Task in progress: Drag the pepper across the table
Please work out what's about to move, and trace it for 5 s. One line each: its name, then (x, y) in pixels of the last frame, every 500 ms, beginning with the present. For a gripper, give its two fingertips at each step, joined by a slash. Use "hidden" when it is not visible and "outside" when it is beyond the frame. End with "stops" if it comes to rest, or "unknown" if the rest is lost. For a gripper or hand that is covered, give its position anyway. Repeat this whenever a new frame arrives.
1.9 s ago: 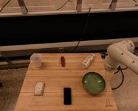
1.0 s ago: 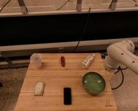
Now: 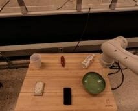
robot's right gripper: (102, 77)/(98, 62) (99, 73)/(94, 59) (93, 70)/(87, 56) (89, 68)/(83, 55) (86, 66)/(79, 54) (82, 66)/(74, 54) (78, 65)/(70, 54) (76, 65)/(68, 54) (74, 65)/(66, 55) (73, 65)/(64, 55) (72, 65)/(64, 56)

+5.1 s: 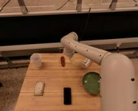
red pepper: (63, 61) (63, 61) (63, 61) (63, 61) (63, 61) (63, 61) (63, 62) (64, 62) (64, 63) (65, 64) (65, 65)
robot's right gripper: (72, 65)/(64, 56) (72, 65)/(63, 57) (71, 65)/(62, 58) (70, 66)/(61, 59) (70, 67)/(61, 60) (70, 67)/(61, 61) (70, 67)/(61, 61) (70, 67)/(61, 61) (70, 67)/(62, 62) (67, 66)/(65, 64) (66, 65)/(66, 64)

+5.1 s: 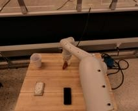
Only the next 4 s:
red pepper: (65, 65) (66, 66) (67, 67) (68, 68) (68, 70) (67, 72) (66, 73) (64, 76) (63, 77)
robot's right gripper: (66, 65)/(66, 64) (68, 66)/(68, 66) (69, 67)/(68, 67) (69, 68)/(68, 68) (68, 70)/(68, 69) (68, 71)/(67, 71) (67, 72)/(66, 72) (65, 75)/(65, 74) (64, 77)/(63, 76)

